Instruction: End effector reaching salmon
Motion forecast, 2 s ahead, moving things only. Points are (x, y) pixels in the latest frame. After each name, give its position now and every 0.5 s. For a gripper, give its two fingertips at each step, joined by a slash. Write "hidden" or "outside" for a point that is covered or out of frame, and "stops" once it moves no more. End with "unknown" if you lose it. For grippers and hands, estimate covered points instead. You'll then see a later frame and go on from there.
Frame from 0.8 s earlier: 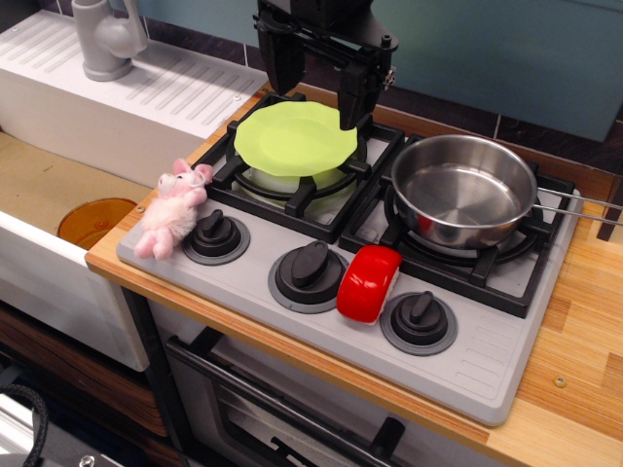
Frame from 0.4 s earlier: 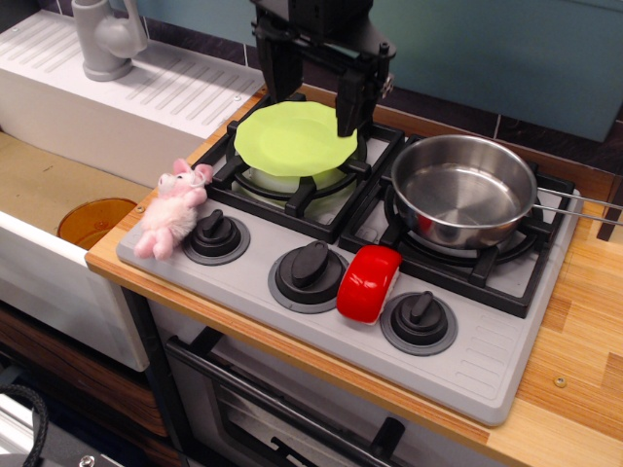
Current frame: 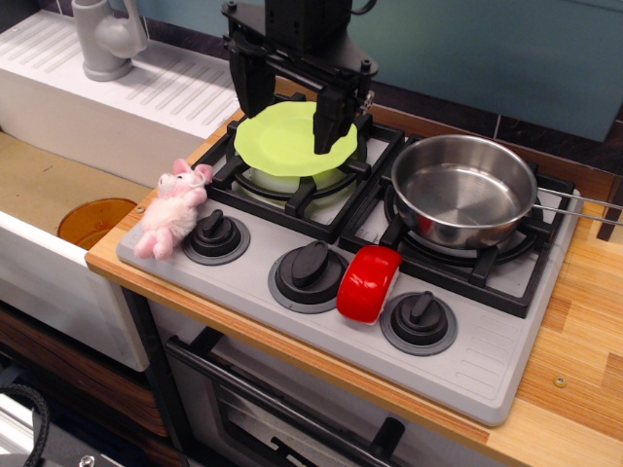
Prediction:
black robot gripper: (252, 116)/(322, 153) (229, 104)/(298, 142) (246, 164)/(325, 201) (282, 238)/(367, 271) (312, 283)/(400, 316)

